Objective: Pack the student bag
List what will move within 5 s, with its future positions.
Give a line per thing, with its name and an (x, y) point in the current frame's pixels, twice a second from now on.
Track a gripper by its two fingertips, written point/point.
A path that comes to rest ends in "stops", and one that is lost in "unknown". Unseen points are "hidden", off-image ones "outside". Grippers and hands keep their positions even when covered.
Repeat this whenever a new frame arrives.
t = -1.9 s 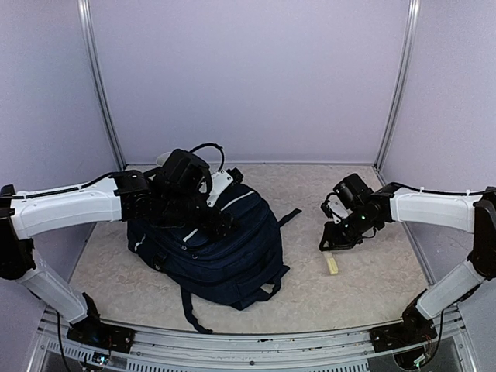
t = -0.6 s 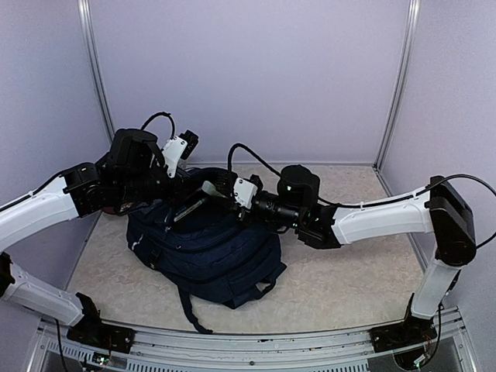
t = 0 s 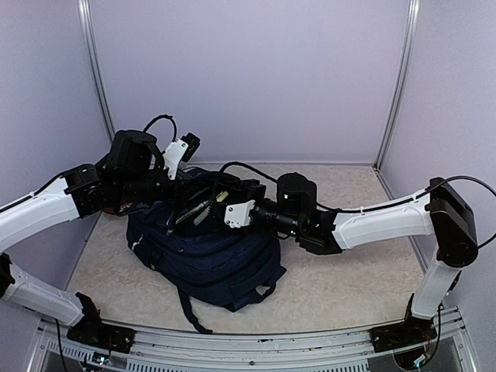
navy blue backpack: (205, 237) (222, 239) (252, 240) (253, 239) (254, 239) (261, 237) (270, 234) (270, 234) (265, 237) (260, 239) (257, 240)
robot's left gripper: (200, 184)/(201, 185) (228, 198)/(229, 199) (299, 168)/(316, 180) (236, 179)/(243, 222) (242, 214)/(241, 247) (260, 237)/(260, 238) (288, 228)/(288, 229) (288, 231)/(288, 232) (272, 230)/(273, 231) (258, 223)/(263, 259) (293, 242)/(295, 246)
robot's right gripper: (214, 213)/(219, 184) (237, 195)/(253, 165) (337, 172)/(352, 168) (308, 228)/(323, 225) (304, 243)/(321, 244) (317, 213)/(330, 215) (302, 242)/(316, 240) (309, 235)/(312, 235) (329, 222)/(329, 222) (307, 236)/(308, 236) (307, 233)/(307, 233)

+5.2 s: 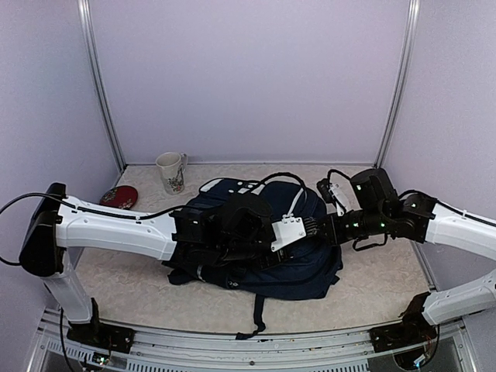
navy blue backpack: (257, 240) (254, 249) (250, 253) (244, 253) (242, 255) (239, 263) (232, 264) (228, 265) (226, 267) (229, 267) (240, 266)
robot's left gripper: (293, 241)/(294, 242) (247, 249)/(248, 250) (242, 221)/(254, 264) (279, 232)/(289, 256) (284, 236)/(285, 237) (263, 258)/(263, 259) (250, 272)/(250, 274) (246, 273)/(246, 275) (250, 240)/(258, 291) (124, 223)/(150, 219) (179, 235)/(203, 235)
robot's right gripper: (311, 231)/(311, 231) (316, 214)/(316, 214) (306, 230)/(306, 230) (300, 227)/(300, 227) (303, 228)/(303, 228) (302, 236)/(302, 236) (287, 241)/(287, 241) (283, 229)/(285, 221) (304, 209)/(310, 199) (286, 223)/(294, 220) (282, 229)/(291, 226)

